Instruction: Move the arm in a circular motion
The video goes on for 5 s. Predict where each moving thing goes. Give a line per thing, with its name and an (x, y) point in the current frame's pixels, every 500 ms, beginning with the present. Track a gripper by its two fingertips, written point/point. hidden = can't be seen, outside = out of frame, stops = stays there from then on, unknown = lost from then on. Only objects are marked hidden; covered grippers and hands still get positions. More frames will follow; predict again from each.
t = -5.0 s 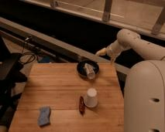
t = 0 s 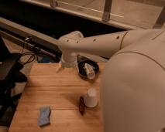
robot's right gripper: (59, 73)/(78, 72) (59, 75)/(78, 73) (59, 76)/(78, 74) (59, 77)/(78, 75) (59, 78)/(79, 75) (59, 78)/(79, 75) (69, 76)/(88, 76) (86, 74)/(105, 77) (86, 73)/(104, 75) (77, 72)/(96, 72) (74, 70)/(93, 69)

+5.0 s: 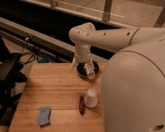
robot's right gripper: (74, 70)/(93, 69) (74, 70)/(93, 68) (74, 70)/(93, 68) (84, 67)/(102, 66) (101, 65)/(119, 68) (107, 66)/(125, 67) (97, 67)/(115, 68) (85, 69)/(103, 67) (79, 70)/(97, 66) (74, 71)/(91, 66) (68, 73)/(85, 66)

